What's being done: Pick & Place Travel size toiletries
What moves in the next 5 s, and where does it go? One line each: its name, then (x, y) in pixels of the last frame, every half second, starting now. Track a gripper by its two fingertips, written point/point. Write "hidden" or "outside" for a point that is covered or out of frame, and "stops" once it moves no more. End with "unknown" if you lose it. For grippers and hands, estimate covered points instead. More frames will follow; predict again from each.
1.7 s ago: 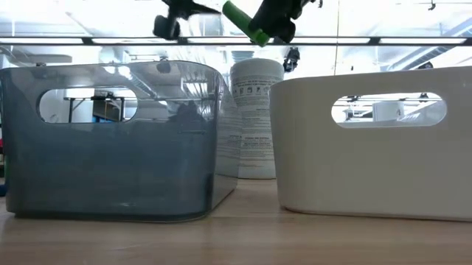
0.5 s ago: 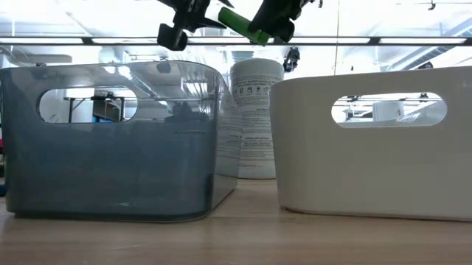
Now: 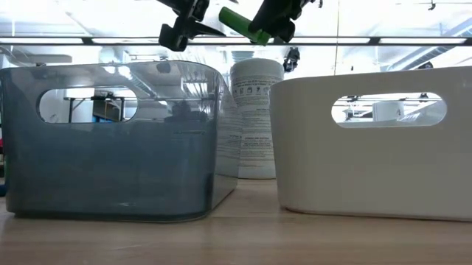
small green bottle: (244, 26) (242, 24) (240, 23) (226, 21) hidden hidden hidden hidden hidden hidden hidden
robot's left gripper: (220, 30)/(231, 1) (228, 29)/(236, 8) (229, 24)/(234, 11) (214, 22)/(219, 9) outside outside outside outside outside outside outside
robot's right gripper: (246, 37)/(248, 47) (243, 34)/(245, 44) (243, 34)/(245, 44) (250, 15)/(253, 34) outside outside outside outside outside outside outside

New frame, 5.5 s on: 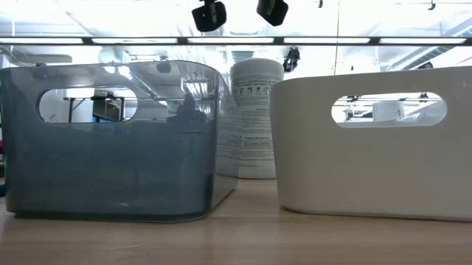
robot's right gripper: outside outside outside outside outside outside outside outside outside outside/(235, 2) outside/(255, 5)

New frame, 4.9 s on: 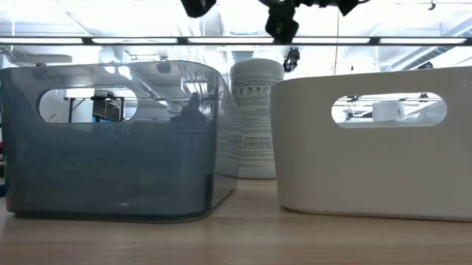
small green bottle: hidden hidden hidden (184, 44) (175, 107) (177, 128) (179, 149) (179, 154) stops
robot's left gripper: outside outside outside (185, 26)/(172, 12) (184, 92)/(174, 87) (188, 108)/(179, 105) (184, 122)/(174, 120) (194, 115)/(183, 110) (187, 100)/(173, 89) (164, 60)/(153, 47) (92, 54)/(84, 34)
robot's right gripper: outside/(249, 3) outside/(275, 12) outside/(284, 13) outside/(286, 8) outside/(285, 12) outside/(283, 23) outside/(282, 23) outside/(282, 22) outside/(283, 20) outside/(285, 23) outside/(311, 35)

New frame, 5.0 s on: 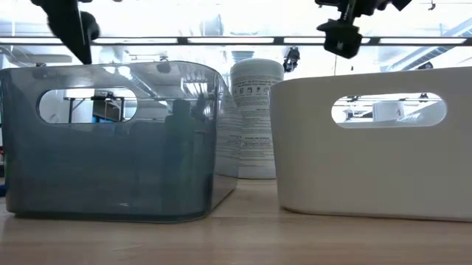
robot's left gripper: (92, 54)/(84, 34) (143, 26)/outside outside (132, 0)/outside (132, 13)/outside (131, 13)/outside (131, 15)/outside (133, 18)/outside (133, 17)/outside (138, 9)/outside outside
robot's right gripper: outside/(311, 35) (377, 21)/(382, 58) (427, 55)/(452, 74) outside outside outside outside outside (437, 162)/(464, 172) (392, 103)/(410, 118) (350, 24)/(357, 44)

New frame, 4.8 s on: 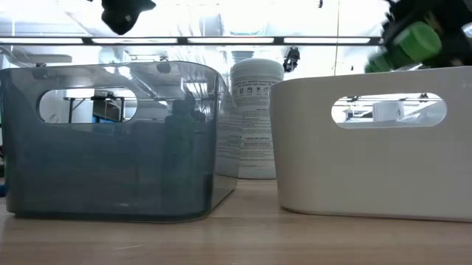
small green bottle: (403, 52) hidden hidden hidden hidden hidden hidden hidden (166, 67) (151, 118) (142, 149)
robot's left gripper: outside outside outside outside outside outside outside (179, 2)/outside (151, 64)/(141, 52) (149, 100)/(139, 92) (142, 121)/(132, 116)
robot's right gripper: (366, 55)/(378, 73) outside/(322, 15) outside outside outside outside outside/(238, 0) outside/(298, 24) (339, 22)/(338, 44) (347, 44)/(345, 62) (347, 44)/(345, 64)

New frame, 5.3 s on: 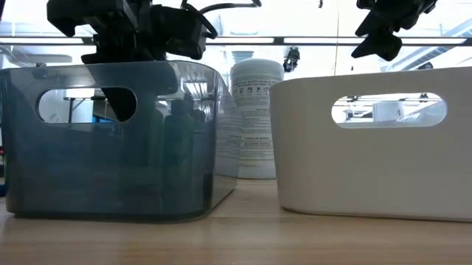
robot's left gripper: (143, 118)/(133, 112) (149, 97)/(133, 82) (136, 21)/outside (34, 19)/outside outside outside outside outside outside outside outside

